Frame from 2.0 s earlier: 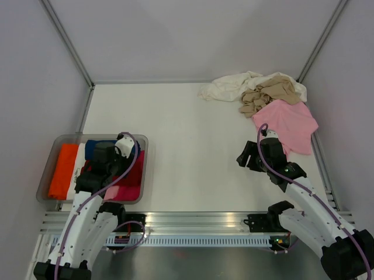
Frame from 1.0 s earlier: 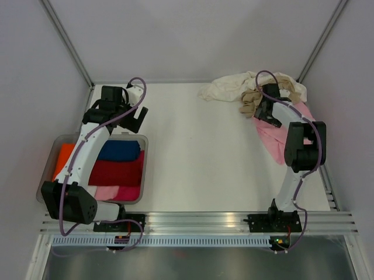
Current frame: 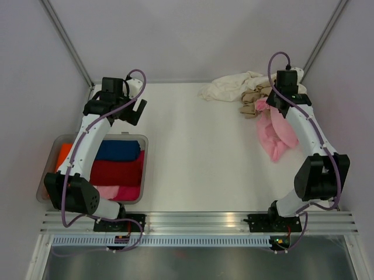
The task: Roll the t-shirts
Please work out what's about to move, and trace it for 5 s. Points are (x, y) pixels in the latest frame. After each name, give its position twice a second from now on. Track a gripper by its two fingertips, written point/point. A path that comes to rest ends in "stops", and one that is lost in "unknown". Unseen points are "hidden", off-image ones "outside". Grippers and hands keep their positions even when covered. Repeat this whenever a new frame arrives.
pink t-shirt: (276, 127) (238, 107) (190, 124) (177, 138) (179, 146) (179, 146) (179, 146) (179, 146) (207, 139) (212, 139) (212, 140)
tan t-shirt: (267, 97) (254, 105) (244, 114) (240, 116) (243, 113) (252, 106) (255, 104) stops
white t-shirt: (250, 87) (251, 89) (255, 92) stops
robot's left gripper: (119, 109)/(137, 118) (119, 109)/(137, 118) (118, 108)/(137, 117) (119, 108)/(137, 118) (119, 108)/(137, 118) (119, 110)/(137, 119) (158, 126)/(168, 140) (161, 134)/(170, 149) (169, 161)/(174, 177) (184, 157)/(189, 174) (181, 147)/(191, 159)
robot's right gripper: (273, 101)/(273, 101) (219, 57)/(219, 57) (228, 40)/(228, 40) (225, 131)/(234, 132) (238, 129)/(238, 129) (266, 89)/(266, 89) (242, 97)/(253, 100) (224, 137)/(224, 137) (244, 113)/(244, 113) (246, 124)/(246, 124) (249, 128)/(249, 128)

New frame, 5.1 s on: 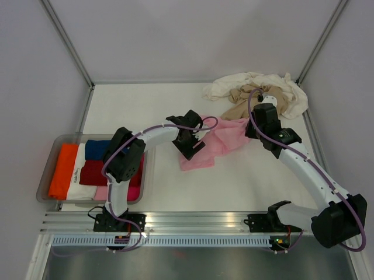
pink t-shirt: (212, 141) (204, 135) (190, 139) (181, 146) (185, 155) (191, 155) (208, 147) (212, 146) (214, 147) (214, 133) (216, 108)
robot's left gripper: (181, 149)/(190, 159) (174, 140)/(174, 140) (180, 73)/(180, 73) (221, 168)/(221, 185) (178, 122)/(187, 134) (159, 123)/(171, 134) (172, 142)/(180, 152) (168, 142)/(174, 148) (166, 149)/(172, 155) (171, 157)/(171, 157) (159, 61)/(159, 61)
robot's right gripper: (249, 128)/(249, 128) (242, 135)/(242, 135) (200, 144)/(209, 146) (251, 138)/(261, 144) (228, 165)/(237, 168) (220, 171)/(220, 171) (253, 145)/(253, 145) (259, 151)/(259, 151) (263, 151)/(263, 151) (262, 150)/(262, 150) (285, 66)/(285, 66)

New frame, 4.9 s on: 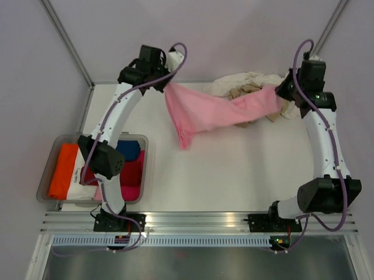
pink t-shirt: (213, 111) (228, 95) (214, 144) (214, 146) (213, 147) (213, 147) (214, 145) (215, 142) stops
robot's left gripper: (167, 84)/(167, 84) (148, 94)/(148, 94) (152, 156)/(152, 156) (153, 166)/(153, 166) (156, 167)/(156, 167) (155, 172)/(155, 172) (153, 172)/(153, 172) (153, 162)/(153, 162) (154, 157)/(154, 157) (153, 156)/(153, 156) (154, 153)/(157, 157)
robot's right gripper: (277, 89)/(277, 89) (285, 102)/(285, 102) (268, 166)/(268, 166) (267, 170)/(272, 176) (269, 164)/(276, 171) (265, 171)/(270, 176) (269, 177)/(269, 177) (270, 155)/(270, 155) (265, 146)/(265, 146) (265, 143)/(265, 143) (264, 139)/(272, 143)

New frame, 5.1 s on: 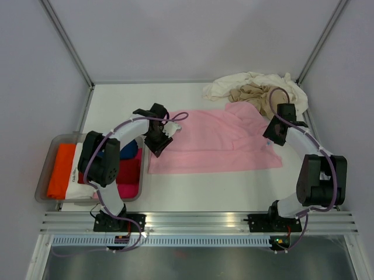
pink t-shirt: (215, 141) (215, 141) (215, 141) (218, 148) (221, 156) (222, 164) (223, 164) (223, 164) (223, 164) (223, 164) (222, 171)
robot's left gripper: (154, 152)/(158, 156) (159, 150)/(164, 159) (156, 168)/(159, 178) (156, 177)/(156, 177) (158, 188)/(158, 188) (155, 190)/(154, 199) (161, 122)/(166, 128) (152, 135)/(159, 141) (154, 144)/(155, 145) (155, 143)/(155, 143) (153, 150)/(153, 150)
robot's right gripper: (267, 137)/(275, 142) (277, 165)/(283, 170) (277, 166)/(277, 166) (282, 175)/(282, 175) (284, 183)/(284, 183) (290, 185)/(292, 191) (287, 102)/(296, 108) (232, 107)/(241, 104) (237, 112)/(237, 112) (239, 109)/(239, 109) (256, 138)/(256, 138)

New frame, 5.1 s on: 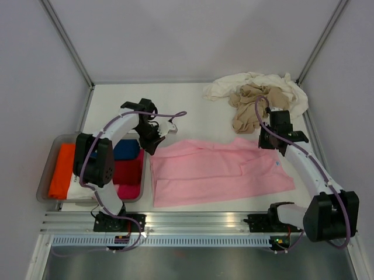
pink t-shirt: (221, 172) (224, 177) stops
robot's left gripper: (153, 154)/(153, 154) (155, 166)/(155, 166) (155, 165)/(155, 165) (155, 164)/(154, 172) (158, 159)/(158, 166) (156, 170)/(156, 176) (156, 169)/(156, 176) (157, 165)/(158, 171) (153, 169)/(153, 176) (159, 168)/(159, 176) (158, 176)/(158, 176)
robot's right gripper: (260, 144)/(260, 144) (273, 161)/(273, 161) (275, 167)/(275, 167) (274, 164)/(283, 169) (246, 153)/(258, 156) (244, 169)/(248, 170) (246, 180)/(250, 182) (248, 174)/(248, 174) (249, 181)/(249, 181) (267, 151)/(274, 154) (278, 156)/(278, 156)

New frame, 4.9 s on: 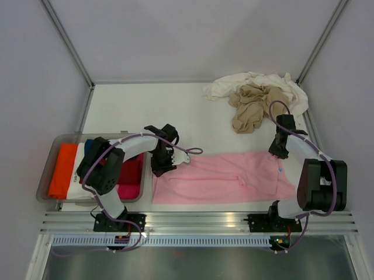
pink t-shirt: (223, 178) (223, 179) (223, 180) (223, 181) (211, 170) (206, 166) stops
tan t-shirt: (258, 106) (258, 106) (258, 106) (258, 106) (257, 104) (255, 103) (254, 103) (254, 103) (259, 102) (287, 98) (289, 106)
robot's left gripper: (159, 172)/(159, 176) (157, 178)/(157, 179) (161, 164)/(162, 171) (162, 169)/(163, 175) (157, 178)/(158, 185) (159, 179)/(160, 186) (164, 170)/(166, 177) (164, 168)/(166, 176) stops
robot's right gripper: (274, 154)/(278, 156) (278, 153)/(278, 154) (279, 146)/(287, 150) (265, 162)/(265, 162) (247, 140)/(247, 140) (234, 127)/(234, 127) (228, 117)/(238, 118) (240, 116)/(251, 119) (264, 102)/(264, 102) (302, 96)/(311, 102) (300, 109)/(314, 115)

